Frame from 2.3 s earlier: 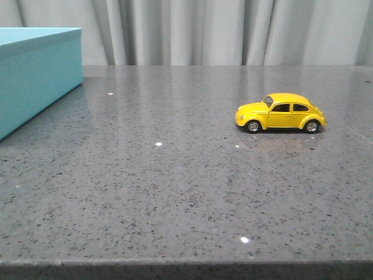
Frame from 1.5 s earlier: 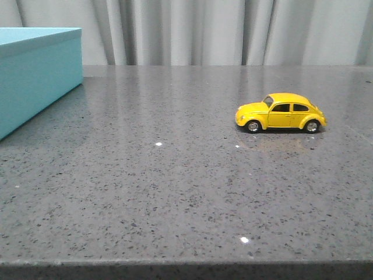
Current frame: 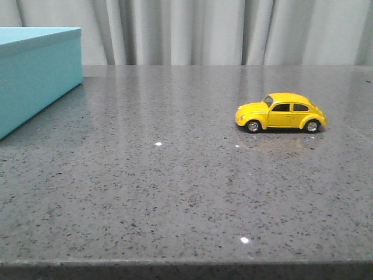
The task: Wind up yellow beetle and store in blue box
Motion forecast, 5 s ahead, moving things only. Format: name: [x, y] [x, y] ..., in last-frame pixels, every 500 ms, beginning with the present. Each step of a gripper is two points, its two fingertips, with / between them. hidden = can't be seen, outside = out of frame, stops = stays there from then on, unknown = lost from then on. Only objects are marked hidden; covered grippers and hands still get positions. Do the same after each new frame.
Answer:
yellow toy beetle car: [281, 113] [281, 113] [281, 113] [281, 113] [281, 113] [281, 113] [281, 113] [269, 113] [285, 113] [332, 112] [329, 111]
right gripper: outside outside outside outside outside outside [264, 82]/[315, 92] [258, 100]/[309, 108] [272, 103]/[323, 109] [321, 105]/[363, 108] [335, 47]/[372, 51]

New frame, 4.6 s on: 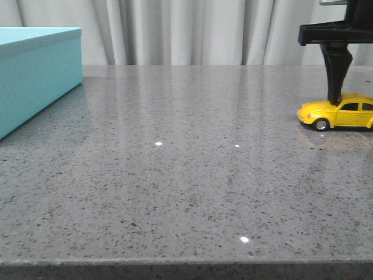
yellow toy beetle car: [345, 111] [325, 111] [175, 108] [111, 108] [75, 108] [75, 108] [75, 108] [75, 108] [75, 107] [75, 85] [68, 1]
left gripper: outside outside outside outside outside [48, 37]/[52, 9] [73, 88]/[80, 62] [78, 115]/[84, 89] [80, 123]/[85, 105] [82, 120]/[86, 104] outside
right gripper: [334, 104]/[372, 107] [335, 33]/[372, 37] [344, 24]/[372, 29] outside outside outside outside outside outside outside outside

